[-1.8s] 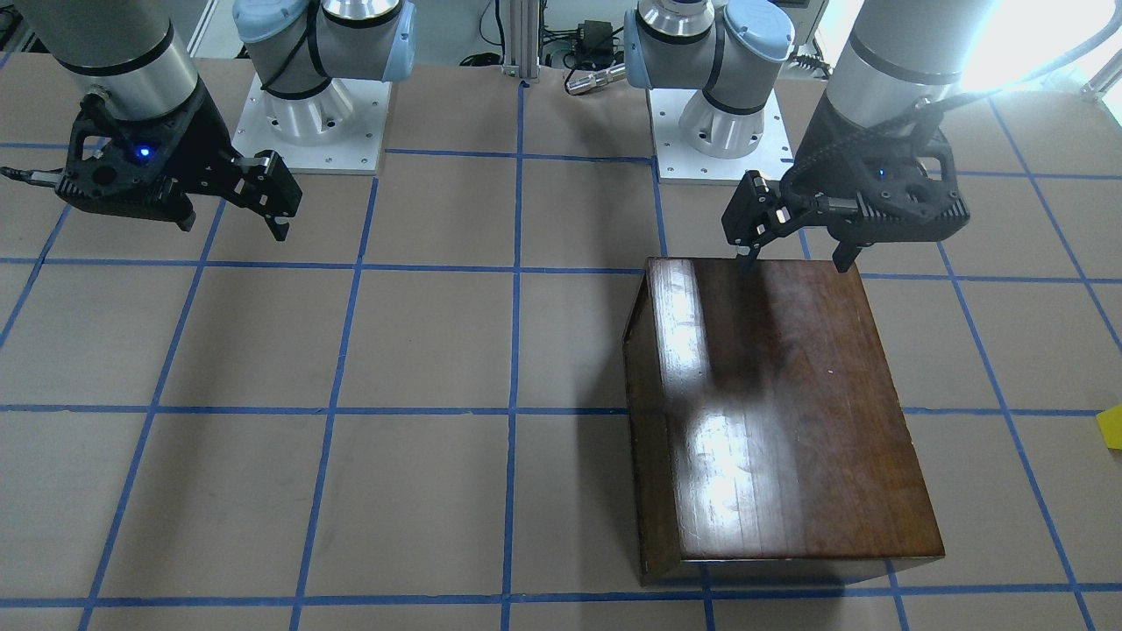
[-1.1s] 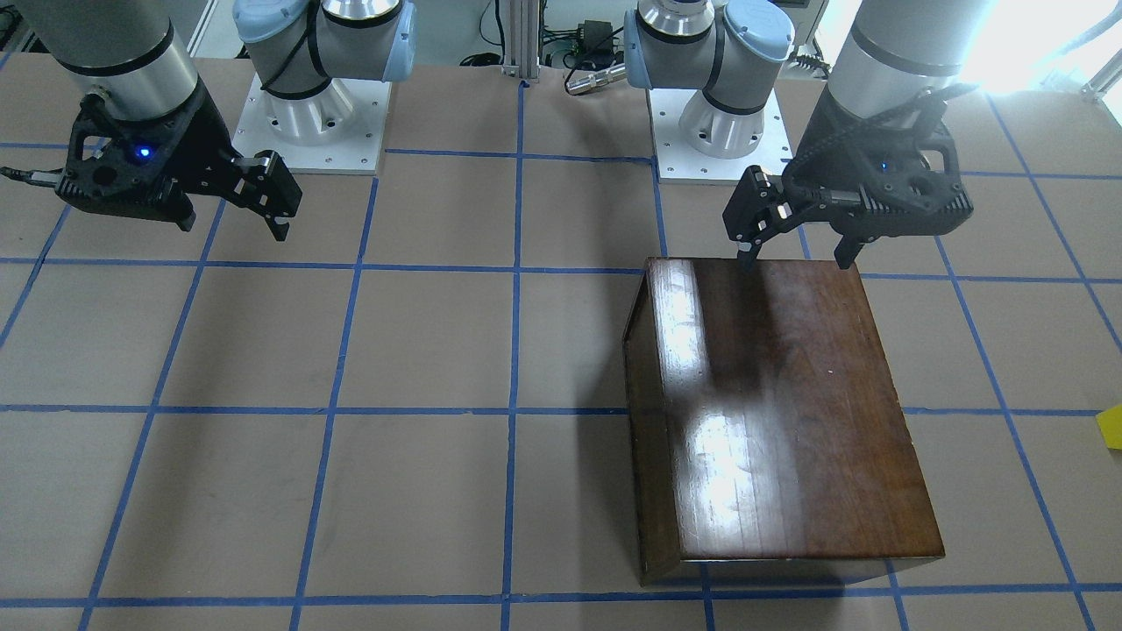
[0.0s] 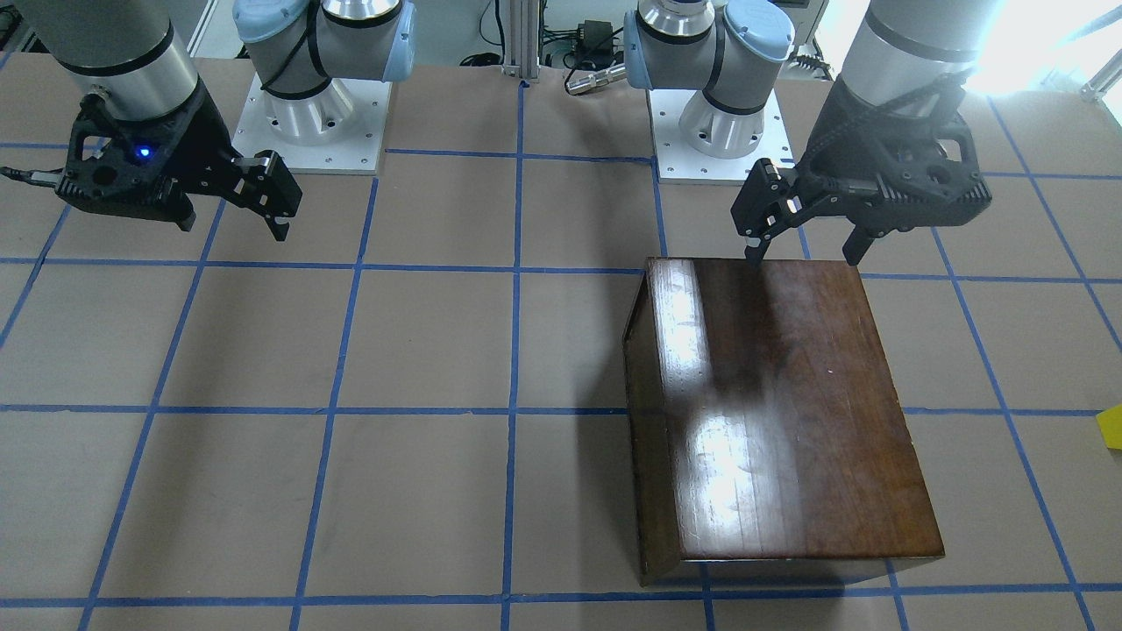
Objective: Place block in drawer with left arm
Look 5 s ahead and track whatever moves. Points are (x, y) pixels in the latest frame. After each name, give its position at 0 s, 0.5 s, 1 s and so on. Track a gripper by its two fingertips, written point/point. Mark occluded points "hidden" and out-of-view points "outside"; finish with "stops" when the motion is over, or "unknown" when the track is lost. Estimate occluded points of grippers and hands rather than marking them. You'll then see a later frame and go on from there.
robot's left gripper: (842, 261)/(753, 264) (851, 273)/(761, 275) (933, 318)/(844, 323) (1023, 357)/(939, 359) (1046, 376)/(973, 379) (1033, 394)/(967, 391) (982, 405)/(931, 399) (941, 406)/(896, 399) (927, 407)/(884, 401) (924, 416)/(880, 410) (932, 417)/(889, 412)

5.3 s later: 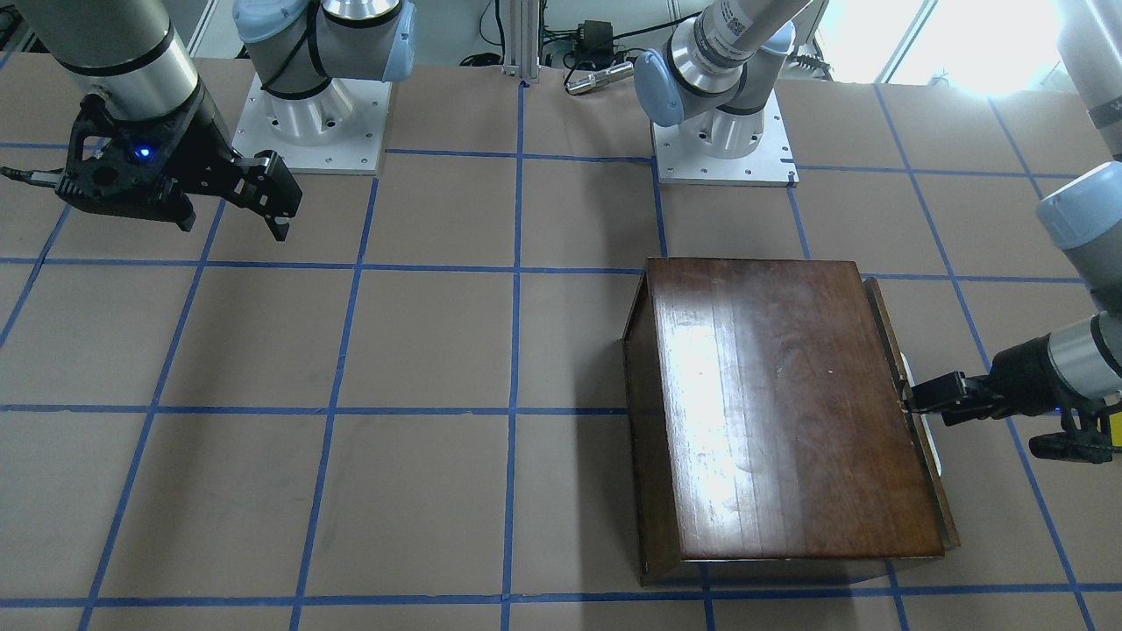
wooden drawer: (829, 414) (839, 413) (849, 412) (858, 412) (866, 412) (875, 412) (881, 411) stops
robot's left gripper: (939, 418)/(896, 413) (952, 417)/(907, 412) (966, 414)/(919, 410) (978, 413)/(930, 409) (990, 411)/(941, 407) (1002, 409)/(951, 404) (1012, 406)/(959, 401) stops

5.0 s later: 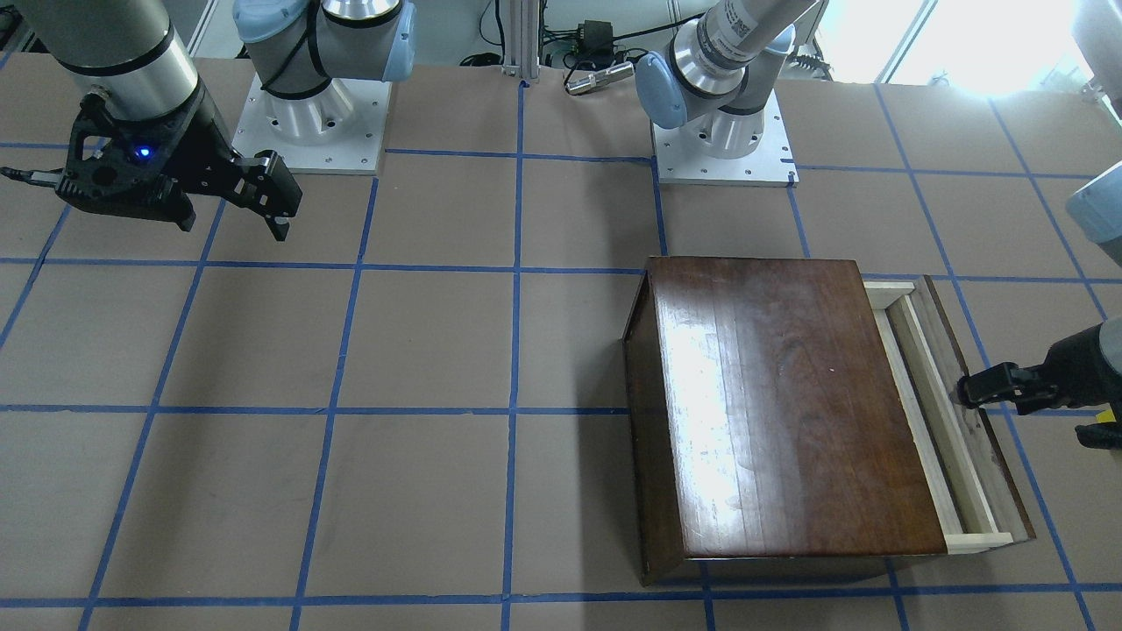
wooden drawer: (885, 412) (890, 410) (894, 408) (899, 407) (899, 409) (899, 411) (902, 414) stops
robot's left gripper: (1015, 407)/(961, 403) (1026, 403)/(973, 400) (1026, 403)/(973, 399) (1027, 399)/(975, 396) (1024, 398)/(972, 395) (1026, 404)/(974, 401) (1029, 411)/(978, 408) (1037, 407)/(985, 405) (1055, 398)/(999, 396) (1091, 393)/(1033, 394) outside/(1063, 412)

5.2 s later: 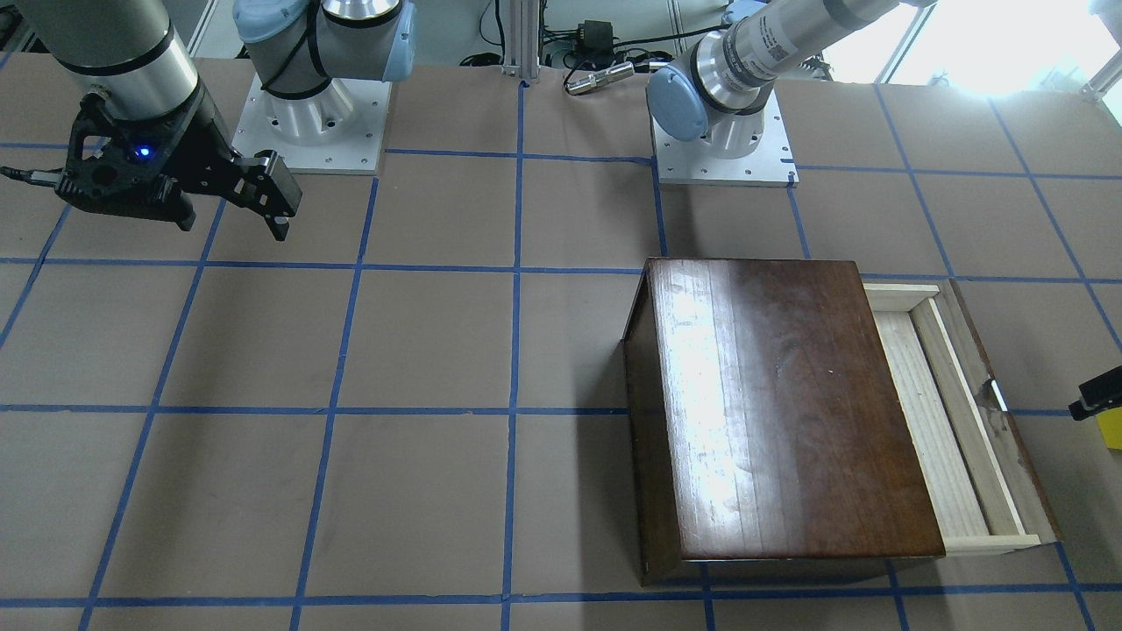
yellow block: (1115, 426) (1115, 426) (1115, 426) (1115, 426) (1115, 426) hidden hidden hidden (1095, 348) (1020, 365) (971, 381)
robot's left gripper: outside/(1076, 414) outside/(1112, 414) outside outside/(1107, 427) outside/(1111, 431) outside outside outside outside/(1090, 357) (1049, 377)/(1003, 373) (982, 396)/(939, 395)

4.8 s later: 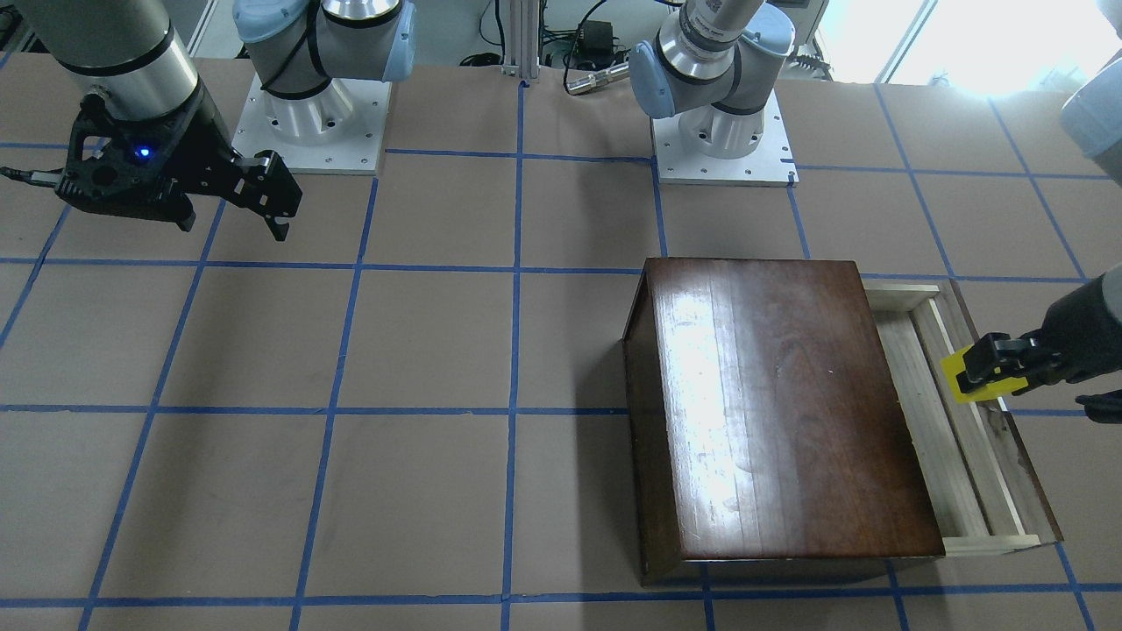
yellow block: (982, 373) (959, 390) (936, 406) stops
robot's left gripper: (1009, 386)/(965, 385) (962, 407)/(920, 406) (952, 410)/(905, 409) (987, 397)/(914, 396) (1001, 333)/(922, 330) (997, 260)/(914, 257) (987, 220)/(905, 220) (923, 219)/(841, 227) (858, 228)/(774, 232) (840, 236)/(755, 237) (841, 238)/(756, 239)

